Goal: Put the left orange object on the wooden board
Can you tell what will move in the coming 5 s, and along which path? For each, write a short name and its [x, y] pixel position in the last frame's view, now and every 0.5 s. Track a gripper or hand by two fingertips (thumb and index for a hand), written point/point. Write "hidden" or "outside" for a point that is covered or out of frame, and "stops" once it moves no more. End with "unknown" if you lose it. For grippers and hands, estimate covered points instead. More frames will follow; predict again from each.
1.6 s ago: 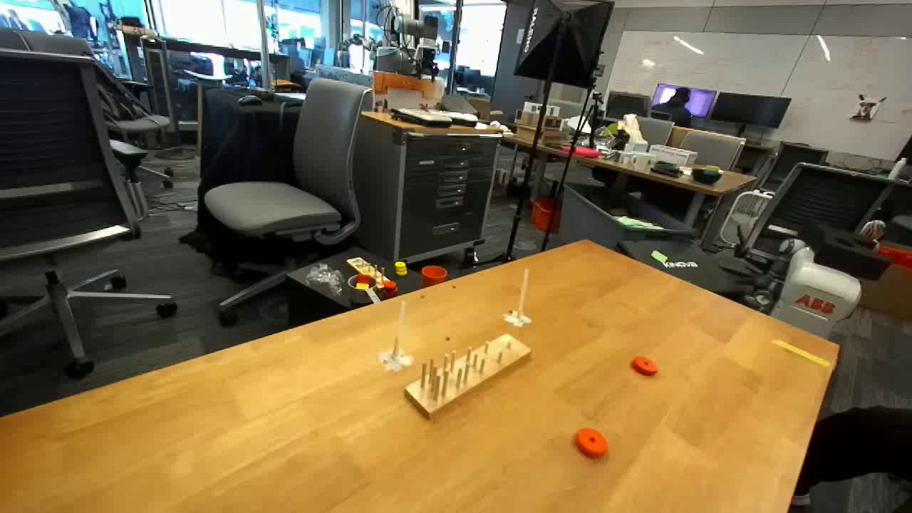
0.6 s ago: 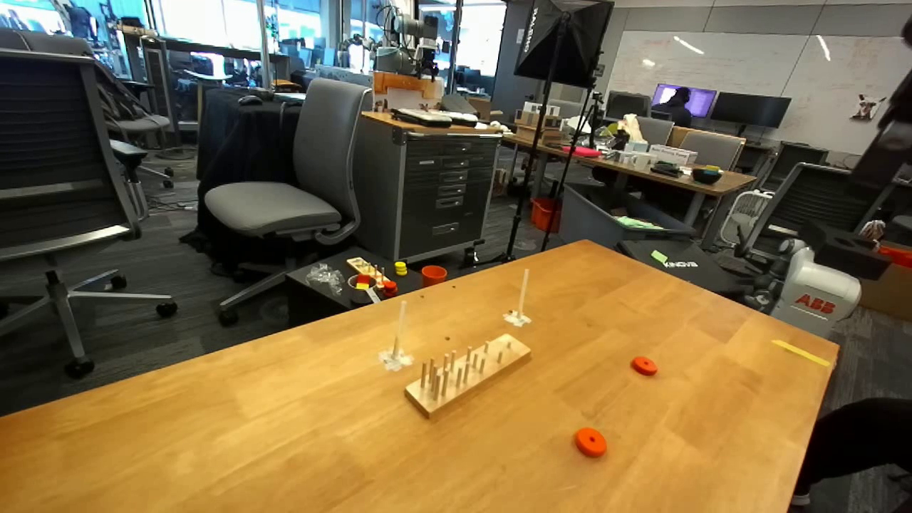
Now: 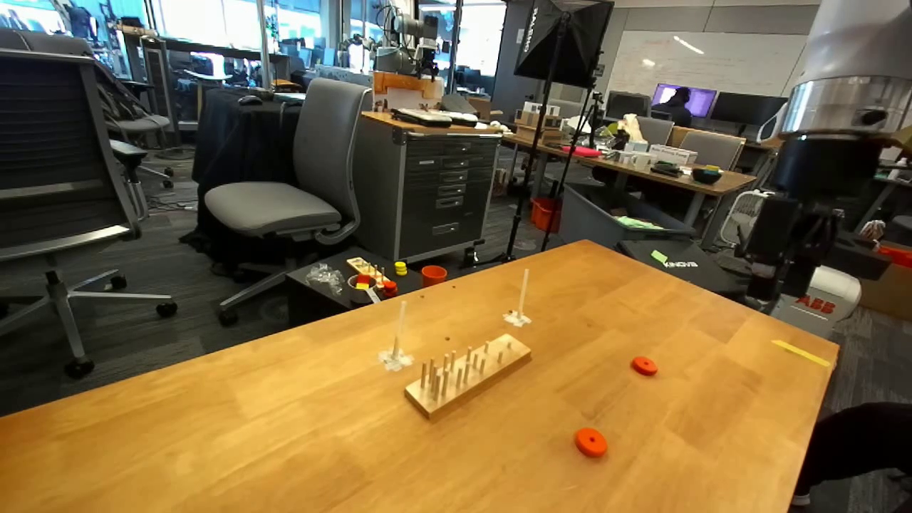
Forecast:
orange disc: [590, 442] [590, 442] [590, 442] [590, 442] [590, 442] [590, 442] [591, 441] [593, 441] [594, 440] [591, 434] [582, 406]
gripper: [792, 296]/[761, 299] [768, 323]/[730, 329] [709, 384]/[664, 397] [698, 395]/[652, 409] [692, 399]/[646, 418] [660, 413]/[612, 442] [634, 425]/[586, 454] [626, 429]/[578, 458] [607, 439]/[582, 453] [602, 433]/[580, 445] [601, 409]/[580, 419]

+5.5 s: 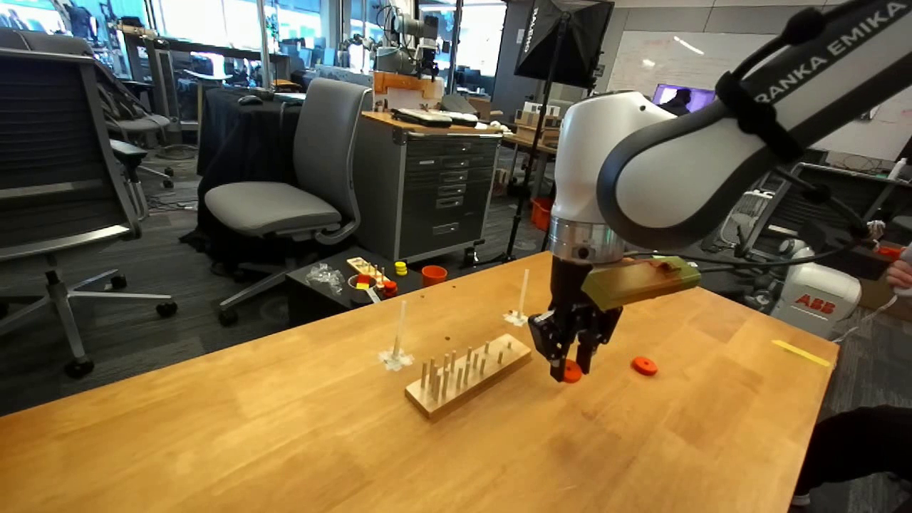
orange disc: [569, 370] [536, 346] [517, 335] [513, 331] [510, 332] [491, 330] [480, 332] [480, 337] [503, 341] [515, 337] [509, 363]
human hand: [906, 258]/[891, 269] [883, 256]/[856, 272] [876, 255]/[849, 271] [901, 244]/[869, 261] outside outside outside outside outside [909, 256]/[893, 267] [908, 254]/[892, 265]
gripper: [582, 372]/[560, 380] [548, 346]/[526, 352] [530, 336]/[509, 341] [525, 332]/[504, 337] [522, 333]/[503, 338] [511, 331]/[492, 338] [472, 325]/[449, 333] [495, 336]/[472, 344] [514, 340]/[492, 349] [530, 335]/[508, 342] [524, 362]/[501, 371]

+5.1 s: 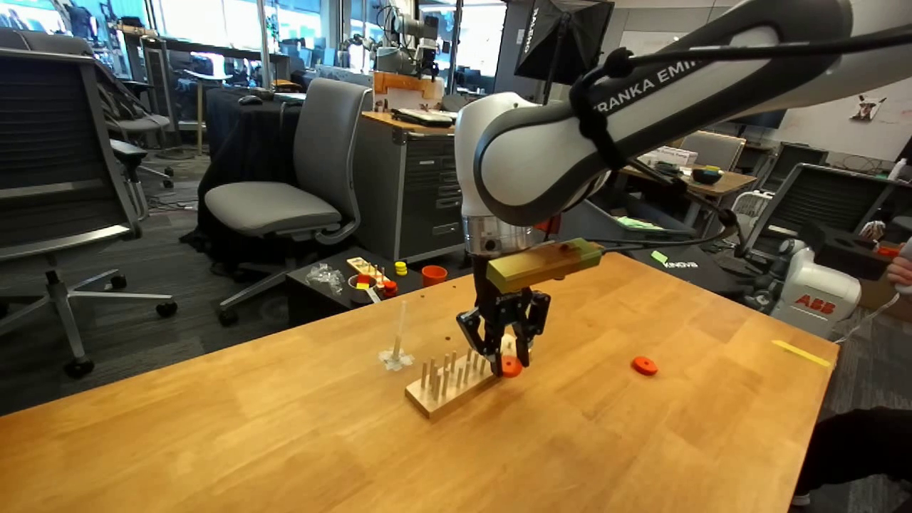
orange disc: [509, 366] [501, 372] [494, 377] [497, 331] [501, 277] [528, 269] [553, 268] [556, 259] [554, 265] [556, 269] [562, 279]
human hand: [908, 254]/[892, 265] [904, 244]/[885, 253] [908, 230]/[895, 239] outside outside [909, 250]/[895, 260] [908, 248]/[891, 259] outside outside outside outside
gripper: [522, 364]/[500, 373] [514, 370]/[491, 379] [508, 376]/[484, 384] [503, 367]/[478, 375] [511, 277]/[485, 282] [549, 287]/[526, 291] [567, 276]/[546, 280] [568, 259]/[549, 264] [566, 266]/[548, 272] [566, 269]/[549, 276] [572, 284]/[557, 292]

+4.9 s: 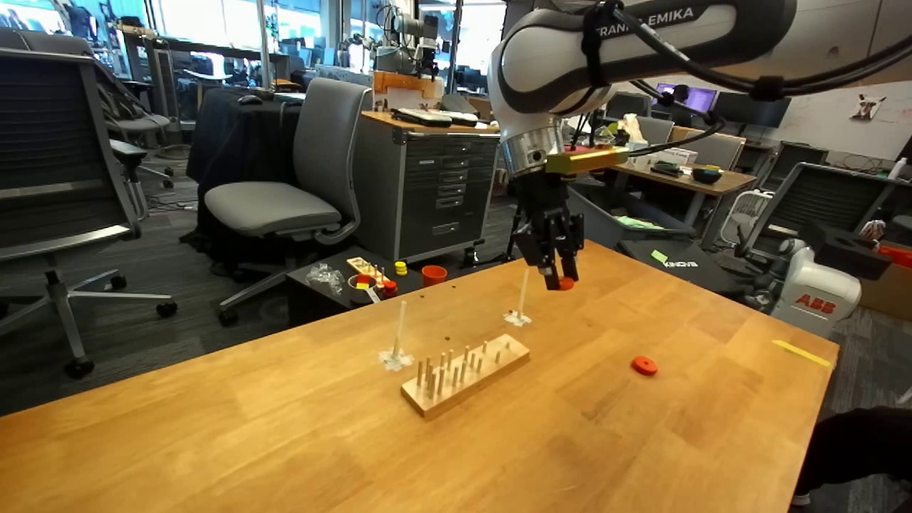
orange disc: [564, 282] [550, 258] [516, 262] [502, 356] [521, 361] [542, 360] [542, 357] [525, 353] [517, 344] [517, 333] [517, 321]
gripper: [573, 282]/[558, 290] [560, 261]/[544, 267] [529, 261]/[509, 267] [515, 353]/[495, 363] [523, 377]/[502, 388] [554, 351]/[532, 362] [566, 356]/[545, 365] [542, 361]/[520, 370] [524, 329]/[502, 336] [527, 316]/[505, 322] [530, 316]/[509, 323]

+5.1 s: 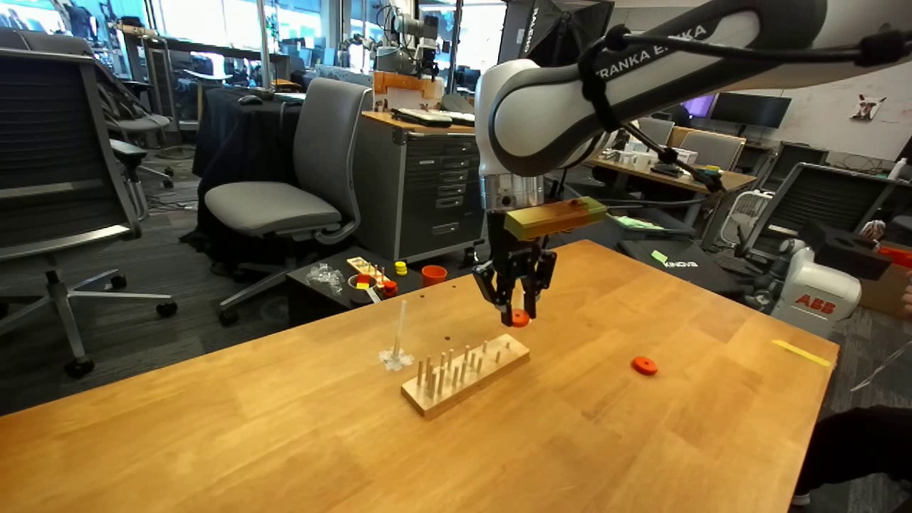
orange disc: [517, 318] [501, 317] [484, 316] [460, 341] [476, 323] [496, 330] [513, 335] stops
human hand: outside outside outside outside outside outside outside [909, 254]/[893, 265] [903, 258]/[881, 271] [892, 261]/[864, 276] [876, 258]/[848, 272]
gripper: [530, 317]/[510, 324] [524, 322]/[505, 331] [498, 314]/[478, 323] [473, 339]/[450, 350] [489, 321]/[466, 330] [511, 334]/[488, 343] [525, 334]/[502, 342] stops

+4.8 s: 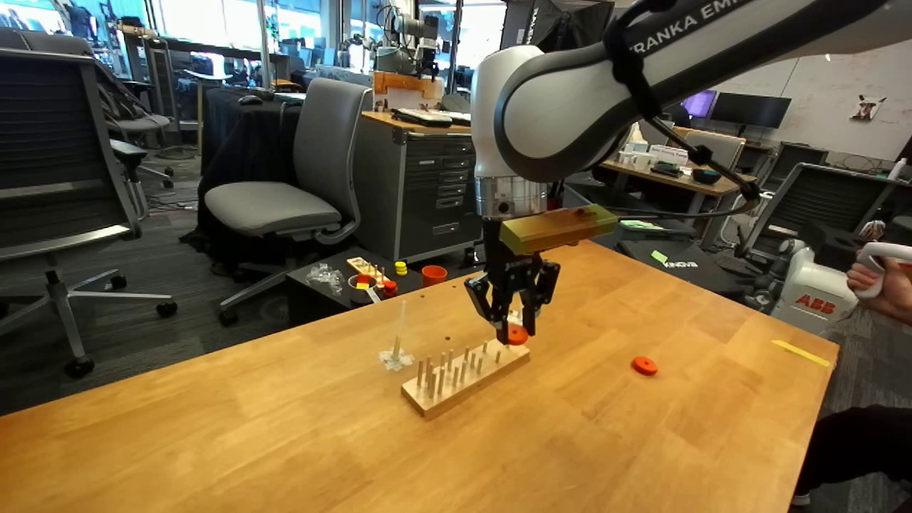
orange disc: [516, 335] [516, 335] [513, 336] [512, 334] [505, 351] [516, 352] [534, 335] [534, 326] [525, 321] [518, 313] [510, 312]
human hand: [879, 259]/[851, 274] [873, 255]/[844, 270] [886, 252]/[855, 266] outside outside outside outside [911, 232]/[902, 241] [901, 233]/[880, 246] [903, 238]/[875, 252] outside
gripper: [528, 333]/[505, 341] [529, 333]/[506, 341] [527, 335]/[504, 343] [527, 336]/[505, 344] [516, 346]/[494, 358] [525, 355]/[501, 372] [548, 330]/[525, 342] [549, 325]/[525, 335] [537, 319]/[513, 328] [531, 313]/[507, 320] [523, 313]/[500, 319]

